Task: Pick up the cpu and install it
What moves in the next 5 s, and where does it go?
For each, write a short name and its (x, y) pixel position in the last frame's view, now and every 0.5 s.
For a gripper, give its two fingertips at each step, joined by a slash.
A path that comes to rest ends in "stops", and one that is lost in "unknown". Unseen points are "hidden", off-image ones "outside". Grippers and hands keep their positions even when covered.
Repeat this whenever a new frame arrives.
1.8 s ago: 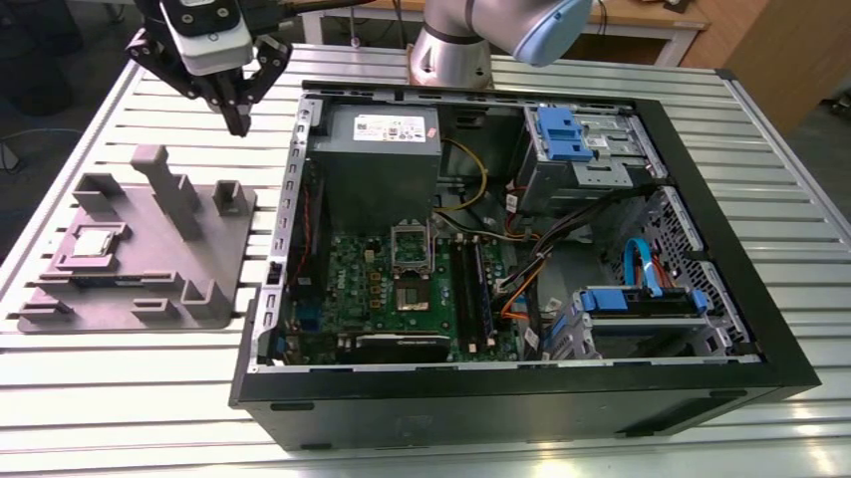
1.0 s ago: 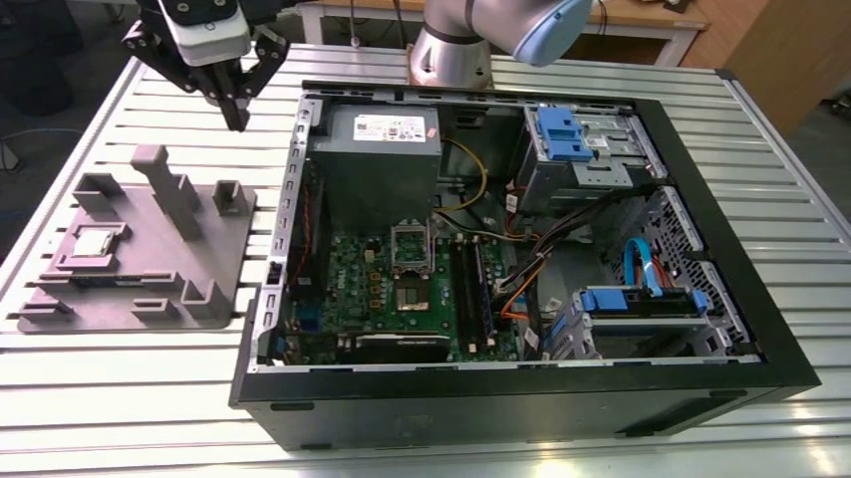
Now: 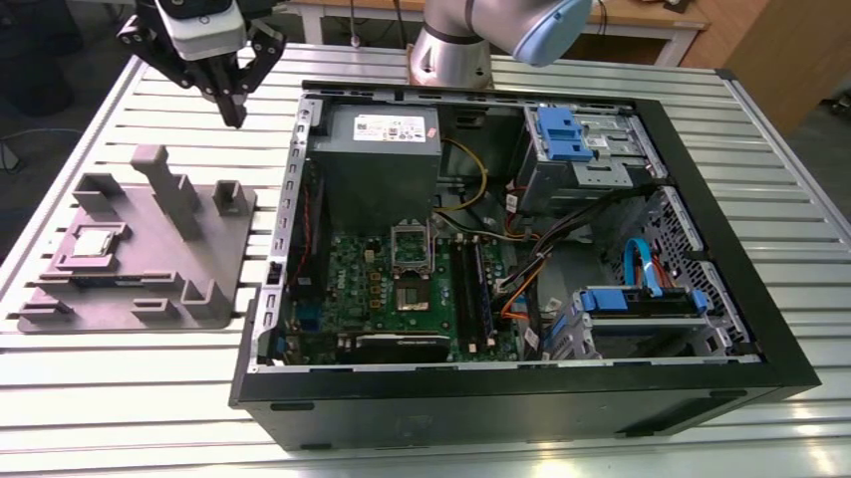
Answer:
black robot gripper: (230, 126)/(239, 126) (229, 126)/(238, 126) (227, 126)/(237, 126) (225, 126)/(234, 126) (223, 126)/(233, 126) (223, 126)/(233, 126) (221, 126)/(230, 126) (218, 126)/(227, 126) stops

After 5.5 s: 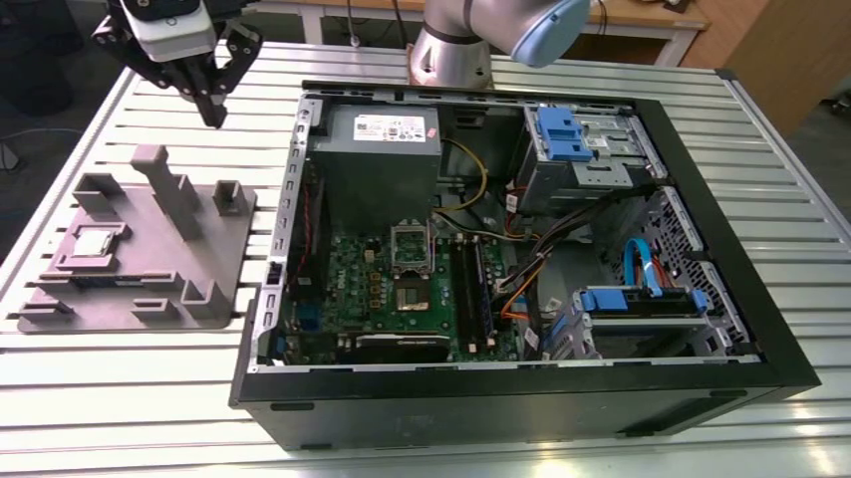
black robot gripper: (209, 126)/(218, 126) (207, 126)/(216, 126) (205, 126)/(214, 126) (203, 126)/(213, 126) (201, 126)/(211, 126) (199, 126)/(208, 126) (195, 126)/(204, 126) (192, 126)/(201, 126) (189, 126)/(198, 126) stops

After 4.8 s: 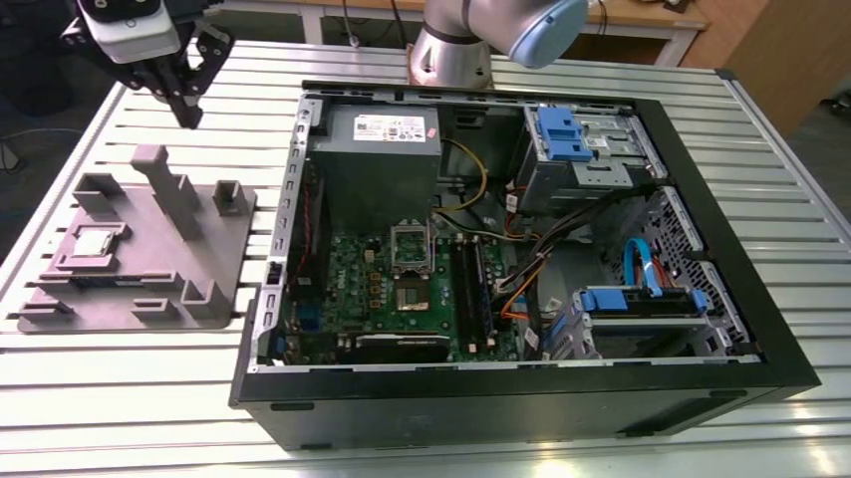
black robot gripper: (185, 126)/(194, 127) (181, 127)/(190, 127) (178, 127)/(187, 127) (173, 127)/(182, 127) (168, 127)/(177, 127) (162, 127)/(171, 127) (157, 127)/(166, 127) (152, 127)/(162, 128) (150, 127)/(159, 128) stops

